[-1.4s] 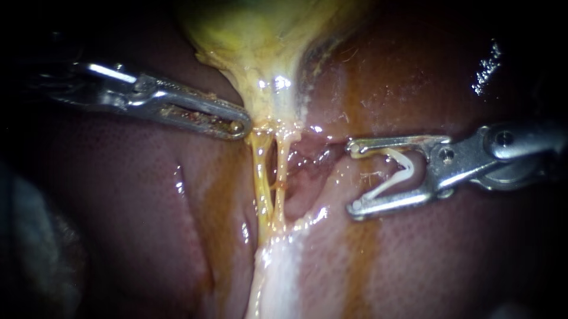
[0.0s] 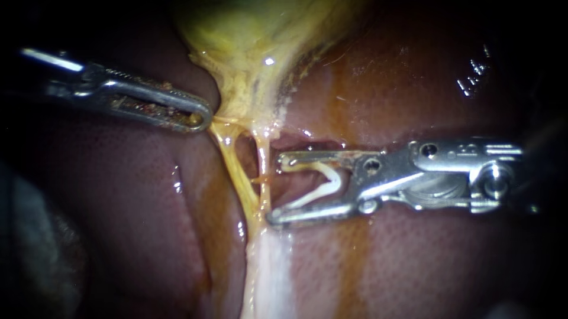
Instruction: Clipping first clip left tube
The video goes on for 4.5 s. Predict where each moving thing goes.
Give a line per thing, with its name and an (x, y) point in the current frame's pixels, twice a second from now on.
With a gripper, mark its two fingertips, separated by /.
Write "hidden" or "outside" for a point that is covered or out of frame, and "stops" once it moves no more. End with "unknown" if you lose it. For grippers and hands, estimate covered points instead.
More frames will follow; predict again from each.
white surgical clip: (316, 185) (294, 196) (278, 206) (274, 205) (253, 209) (237, 222) (228, 235) (227, 239) (226, 236) (222, 231)
yellow duct: (238, 178) (237, 178) (237, 178) (240, 176) (238, 175) (230, 179) (226, 183) stops
right gripper: (280, 162)/(269, 217) (261, 175)/(250, 229) (248, 187)/(235, 239) (248, 187)/(236, 237) (231, 193)/(217, 242) (210, 206)/(198, 257) (197, 218)/(189, 272) (194, 223)/(188, 275) (192, 227)/(188, 263) (186, 233)/(186, 243)

